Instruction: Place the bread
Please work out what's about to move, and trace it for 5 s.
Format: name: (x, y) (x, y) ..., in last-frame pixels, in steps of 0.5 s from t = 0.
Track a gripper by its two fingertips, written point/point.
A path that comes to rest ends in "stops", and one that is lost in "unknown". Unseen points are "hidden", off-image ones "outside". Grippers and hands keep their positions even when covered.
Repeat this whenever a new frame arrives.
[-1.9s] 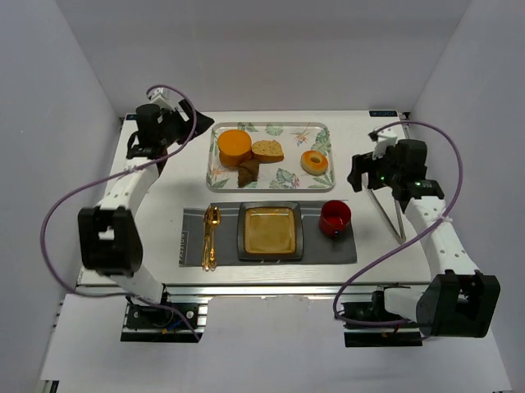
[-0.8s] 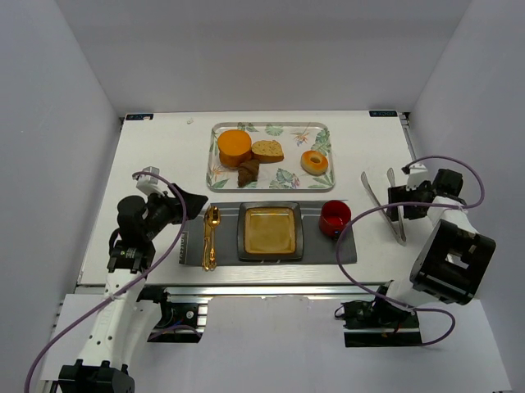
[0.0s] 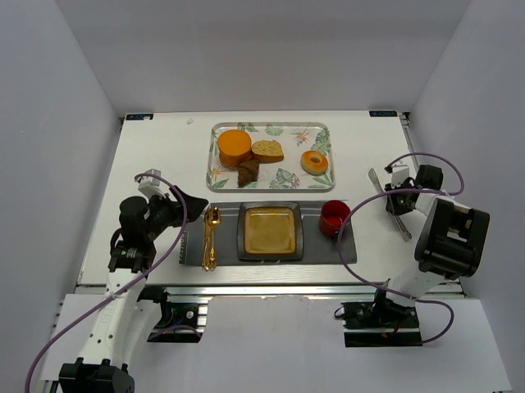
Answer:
metal tongs: (390, 205) (368, 161) (344, 147) (336, 147) (335, 156) (336, 164) (337, 169) (337, 171) (314, 184) (309, 217) (307, 198)
orange bagel: (314, 162) (314, 162) (314, 162) (314, 162) (314, 162) (314, 162) (313, 162) (312, 162) (275, 173) (272, 218) (272, 229)
robot's right gripper: (389, 208)/(391, 208) (372, 164)/(376, 162) (340, 153)/(347, 149) (334, 153)/(342, 147) (333, 164)/(341, 157) (331, 175)/(338, 167) (334, 177)/(342, 169) (336, 175)/(338, 173) (314, 183)/(315, 180) (308, 231)/(310, 222) (304, 217)/(307, 206)

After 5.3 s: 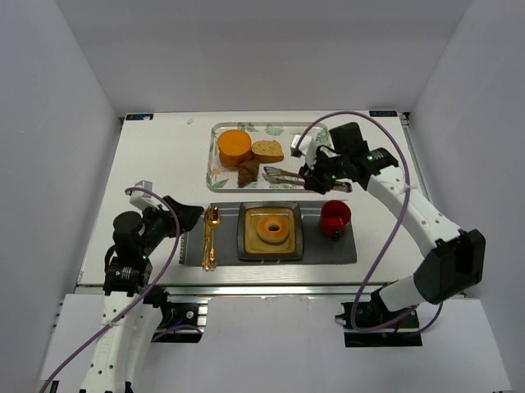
metal tongs: (306, 180) (301, 166) (295, 155) (294, 154) (294, 154) (298, 157) (305, 174) (316, 213) (317, 230) (317, 226) (344, 195)
seeded bread slice: (267, 151) (267, 151) (267, 151) (267, 151) (268, 152) (270, 152) (270, 167) (270, 206) (272, 225) stops
robot's right gripper: (304, 187)/(308, 179) (299, 172)/(303, 163) (295, 162)/(300, 151) (294, 162)/(298, 151) (294, 162)/(299, 152) (296, 163)/(298, 156) (308, 163)/(310, 159) (317, 229)/(318, 225) (317, 240)/(318, 227) (316, 234)/(318, 222) (382, 171)/(386, 171)

